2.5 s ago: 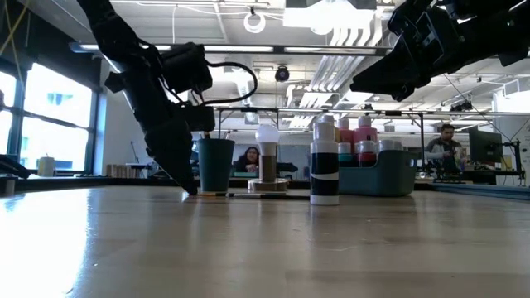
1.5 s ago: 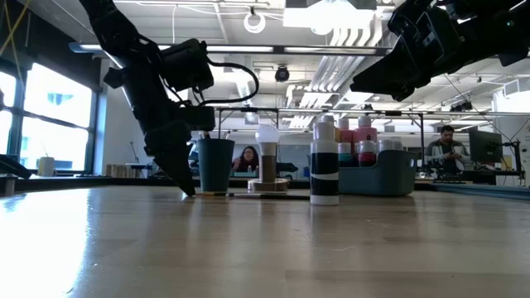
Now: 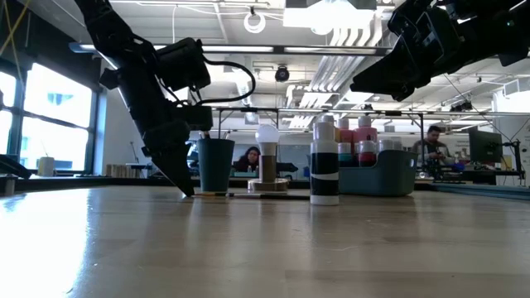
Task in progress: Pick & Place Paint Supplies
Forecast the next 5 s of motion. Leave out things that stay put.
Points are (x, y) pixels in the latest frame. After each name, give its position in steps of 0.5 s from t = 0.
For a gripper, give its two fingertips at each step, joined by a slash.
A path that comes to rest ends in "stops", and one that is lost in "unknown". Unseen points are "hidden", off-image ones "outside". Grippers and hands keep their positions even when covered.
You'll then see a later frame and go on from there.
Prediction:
thin dark paintbrush: (243, 195) (243, 195) (245, 192) (254, 181) (260, 169) (278, 129) (285, 109) stops
robot's left gripper: (184, 185)/(185, 185) (186, 185)/(186, 185) (188, 181)/(188, 181) (202, 158)/(202, 158) (212, 148)/(212, 148) (236, 110)/(236, 110) (247, 90)/(247, 90) stops
robot's right gripper: (353, 82)/(350, 89) (353, 82)/(350, 89) (353, 82)/(350, 89) (352, 81)/(350, 87) (341, 58)/(341, 61) (315, 88)/(316, 80) (312, 114)/(314, 99) (309, 116)/(310, 104) (308, 117)/(309, 110) (309, 115)/(309, 113) (311, 119)/(311, 118)

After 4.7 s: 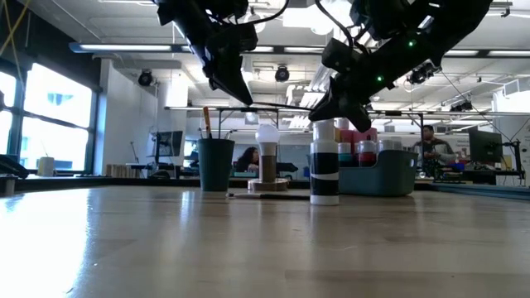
thin dark paintbrush: (287, 106) (287, 106) (289, 104) (292, 90) (295, 75) (292, 49) (278, 13) (254, 29) (253, 31) (251, 34) (252, 46)
robot's left gripper: (248, 88)/(248, 88) (249, 88)/(249, 88) (251, 88)/(251, 87) (248, 84)/(250, 81) (229, 56)/(233, 57) (209, 47)/(211, 45) (194, 22)/(191, 15) (197, 32)/(194, 23) (210, 24)/(207, 13) (224, 9)/outside outside
robot's right gripper: (310, 118)/(310, 117) (311, 118)/(311, 118) (311, 118)/(311, 118) (314, 117)/(314, 117) (319, 102)/(319, 102) (316, 72)/(316, 72) (283, 39)/(283, 39) (256, 53)/(256, 54) (254, 56)/(254, 56) (253, 59)/(253, 59) (253, 70)/(253, 70)

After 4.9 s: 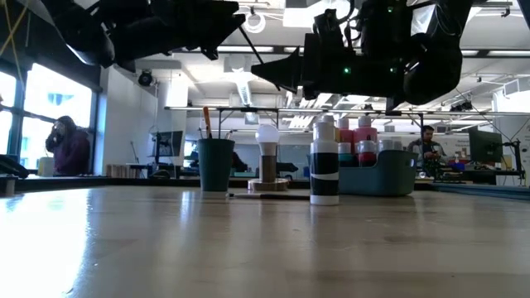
thin dark paintbrush: (252, 46) (251, 46) (251, 46) (251, 46) (251, 46) (250, 46) (235, 77) (214, 99) (205, 125) (214, 148) (219, 157)
robot's left gripper: outside outside outside outside outside outside (233, 36)/(233, 35) (212, 61)/(213, 61) (207, 89)/(208, 89) (214, 109)/(214, 109) (211, 110)/(215, 108)
robot's right gripper: (253, 69)/(253, 69) (253, 70)/(253, 70) (253, 70)/(253, 70) (253, 70)/(253, 70) (253, 69)/(253, 69) (251, 68)/(256, 72) (270, 86)/(282, 84) stops

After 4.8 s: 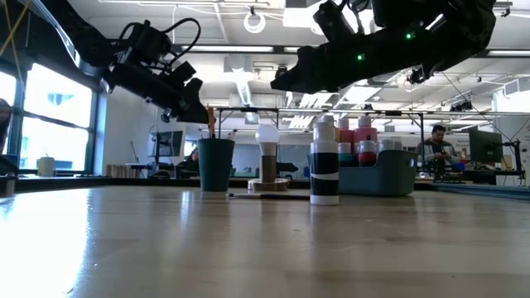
robot's left gripper: (213, 109)/(215, 108) (213, 101)/(218, 99) (198, 58)/(202, 54) (198, 54)/(198, 49) (202, 41)/(200, 38) (206, 41)/(203, 37) (206, 44)/(204, 40) (206, 45)/(203, 41) (204, 47)/(201, 44) stops
robot's right gripper: (273, 84)/(283, 83) (273, 85)/(283, 84) (273, 83)/(283, 81) (295, 63)/(303, 59) (332, 47)/(335, 47) (349, 43)/(342, 50) (356, 37)/(345, 48) (339, 79)/(329, 88) (316, 104)/(313, 115) (312, 106)/(310, 115) (311, 104)/(309, 113)

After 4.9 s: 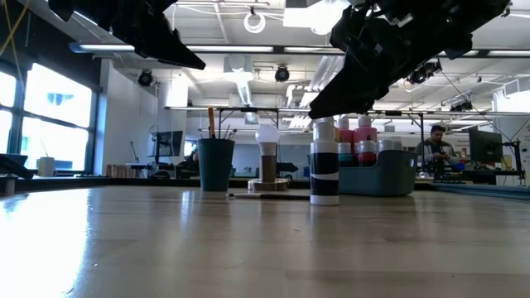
black and white paint bottle: (325, 165) (325, 165) (325, 165) (325, 165) (325, 165) (325, 160) (328, 147) (345, 107) (361, 85) (361, 112) (364, 128)
robot's right gripper: (312, 107)/(310, 116) (309, 98)/(306, 111) (310, 120)/(307, 131) (310, 139)/(307, 146) (310, 140)/(309, 146) (309, 140)/(308, 144) (310, 124)/(309, 129) (333, 80)/(333, 86) (352, 66)/(354, 71) (347, 97)/(349, 99) (347, 113)/(351, 115)

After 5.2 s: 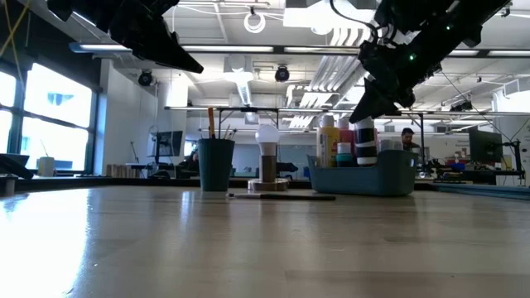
black and white paint bottle: (365, 135) (365, 140) (371, 150) (374, 162) (372, 165) (362, 166) stops
robot's left gripper: (201, 53)/(198, 50) (201, 53)/(198, 50) (201, 53)/(198, 50) (201, 53)/(198, 50) (201, 53)/(198, 50) (201, 53)/(198, 50) (204, 48)/(201, 44) (209, 40)/(208, 35) (189, 18)/(189, 18) (165, 3)/(165, 3) (130, 8)/(130, 8)
robot's right gripper: (351, 121)/(355, 123) (355, 129)/(359, 130) (358, 134)/(363, 135) (362, 144)/(367, 145) (354, 133)/(360, 134) (355, 80)/(358, 86) (358, 64)/(358, 68) (360, 47)/(360, 47) (375, 33)/(375, 33) (399, 22)/(399, 22) (414, 13)/(414, 14)

